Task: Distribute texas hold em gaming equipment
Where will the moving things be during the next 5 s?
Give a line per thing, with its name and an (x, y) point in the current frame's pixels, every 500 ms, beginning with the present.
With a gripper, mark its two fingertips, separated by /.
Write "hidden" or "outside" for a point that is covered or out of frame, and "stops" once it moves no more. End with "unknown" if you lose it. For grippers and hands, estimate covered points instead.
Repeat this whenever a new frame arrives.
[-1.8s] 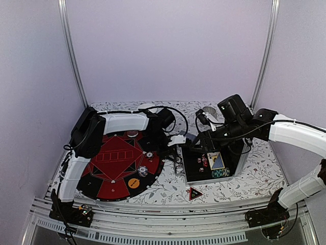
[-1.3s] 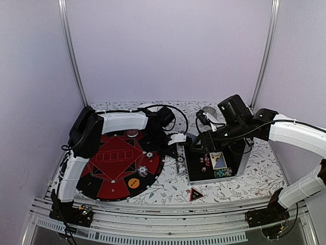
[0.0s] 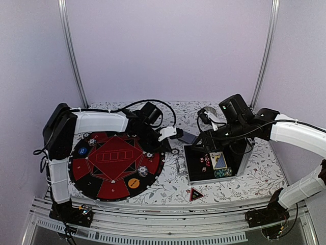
black and white poker chip: (175, 151) (171, 123) (170, 124) (171, 123) (177, 122) hidden hidden hidden (155, 137) (150, 149) (150, 151)
robot's left gripper: (170, 151)/(170, 151) (165, 125)/(165, 125) (165, 126)/(165, 126) (163, 120)/(166, 136) (164, 117)/(171, 141) (169, 121)/(174, 137) (171, 124)/(174, 136) (170, 125)/(173, 135) (150, 135)/(153, 142) (148, 146)/(152, 151) (147, 152)/(152, 157)
robot's right gripper: (192, 147)/(202, 145) (183, 131)/(188, 126) (173, 123)/(175, 120) (177, 120)/(177, 120) (179, 123)/(179, 123) (175, 129)/(175, 129) (174, 129)/(174, 129) (173, 129)/(176, 129) (179, 125)/(186, 125) (181, 127)/(189, 127) (182, 128)/(190, 127)

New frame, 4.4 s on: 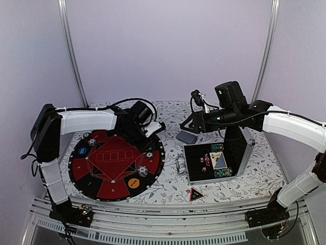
blue-backed playing card: (187, 136) (187, 136) (187, 136) (187, 136) (187, 136) (187, 136) (186, 136) (185, 136) (185, 136) (185, 136) (180, 137)
robot's left gripper: (148, 145)/(152, 150) (148, 152)/(152, 156) (147, 152)/(151, 157) (146, 151)/(151, 156) (147, 149)/(153, 157) (130, 124)/(142, 132) (127, 130)/(138, 138) stops
robot's right gripper: (181, 127)/(189, 127) (182, 128)/(190, 127) (182, 128)/(190, 127) (182, 128)/(189, 127) (181, 129)/(190, 128) (174, 129)/(189, 121) (181, 140)/(193, 131) (183, 143)/(195, 133) (183, 145)/(193, 136) (185, 143)/(192, 137) (184, 141)/(194, 135)

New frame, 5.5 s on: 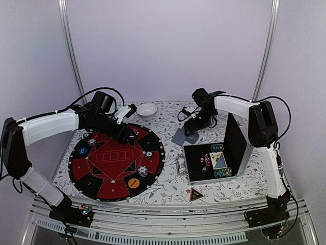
blue-backed playing card: (180, 137) (179, 138) (178, 139) (177, 139) (177, 140) (177, 142) (170, 136) (159, 112) (150, 108) (150, 112) (150, 114)
robot's left gripper: (127, 130)/(137, 139) (127, 130)/(137, 139) (152, 124)/(158, 125) (170, 133)/(176, 134) (171, 137)/(176, 138) (175, 138)/(175, 138) (168, 133)/(168, 133) (151, 105)/(151, 105) (143, 104)/(143, 104) (143, 109)/(143, 109) (141, 112)/(143, 115)
robot's right gripper: (186, 135)/(197, 129) (183, 126)/(190, 122) (182, 130)/(188, 129) (182, 133)/(188, 133) (182, 133)/(188, 133) (182, 134)/(188, 134) (183, 123)/(188, 123) (175, 111)/(180, 108) (159, 111)/(161, 107) (157, 109)/(158, 109) (158, 112)/(158, 112)

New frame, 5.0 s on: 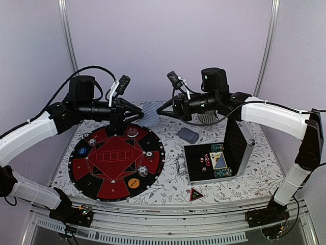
blue-backed playing card: (150, 114) (151, 115) (150, 118) (130, 127) (115, 156) (119, 170) (121, 169) (121, 172) stops
robot's left gripper: (141, 112)/(143, 115) (144, 115)/(144, 115) (145, 120)/(145, 120) (126, 128)/(126, 128) (112, 156)/(112, 156) (116, 170)/(116, 170) (118, 169)/(118, 169) (114, 168)/(121, 166) (109, 148)/(119, 146) (112, 148)/(121, 147) (113, 148)/(122, 147)
robot's right gripper: (158, 112)/(158, 112) (156, 115)/(156, 114) (157, 116)/(157, 116) (164, 117)/(169, 113) (168, 126)/(175, 122) (168, 127)/(175, 122) (170, 129)/(178, 124) (172, 124)/(184, 117) (184, 132)/(197, 124) (183, 136)/(194, 126) (184, 140)/(193, 132)

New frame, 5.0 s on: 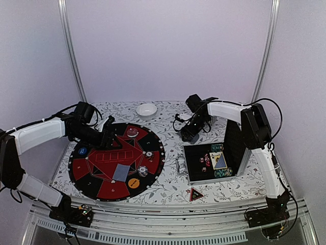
blue-backed card deck: (189, 136) (190, 135) (179, 125) (156, 132) (137, 145) (135, 143) (136, 140) (134, 135) (133, 130) (135, 131) (140, 133)
robot's left gripper: (113, 148)/(122, 147) (113, 148)/(122, 147) (114, 140)/(122, 138) (122, 127)/(129, 123) (132, 140)/(136, 138) (137, 146)/(140, 144) (139, 144)/(139, 144) (134, 135)/(134, 135) (133, 129)/(133, 129) (134, 129)/(134, 130) (125, 106)/(135, 134)
robot's right gripper: (184, 140)/(193, 132) (186, 138)/(192, 132) (184, 130)/(190, 125) (151, 141)/(154, 131) (138, 151)/(140, 141) (137, 152)/(138, 141) (137, 155)/(141, 132) (153, 123)/(158, 107) (142, 133)/(143, 128) (139, 129)/(139, 129) (144, 131)/(145, 130)

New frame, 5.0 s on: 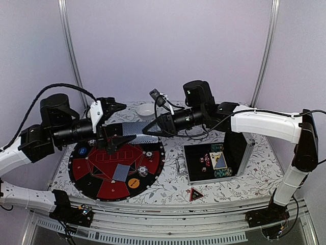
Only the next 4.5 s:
blue-backed card deck: (140, 133) (140, 141) (139, 138) (143, 139) (143, 138) (143, 136) (144, 134) stops
robot's left gripper: (127, 108)/(137, 137) (138, 123)/(143, 150) (120, 108)/(132, 125) (132, 131)/(138, 134) (135, 137)/(137, 138) (140, 138)/(140, 138) (140, 136)/(140, 136) (141, 135)/(141, 135) (142, 134)/(142, 134) (142, 133)/(142, 133)
robot's right gripper: (144, 131)/(145, 131) (143, 137)/(144, 137) (143, 136)/(144, 136) (148, 142)/(148, 142) (148, 135)/(148, 135) (147, 135)/(148, 134) (163, 139)/(166, 110) (156, 145)/(154, 116) (149, 145)/(148, 121) (147, 143)/(146, 122)

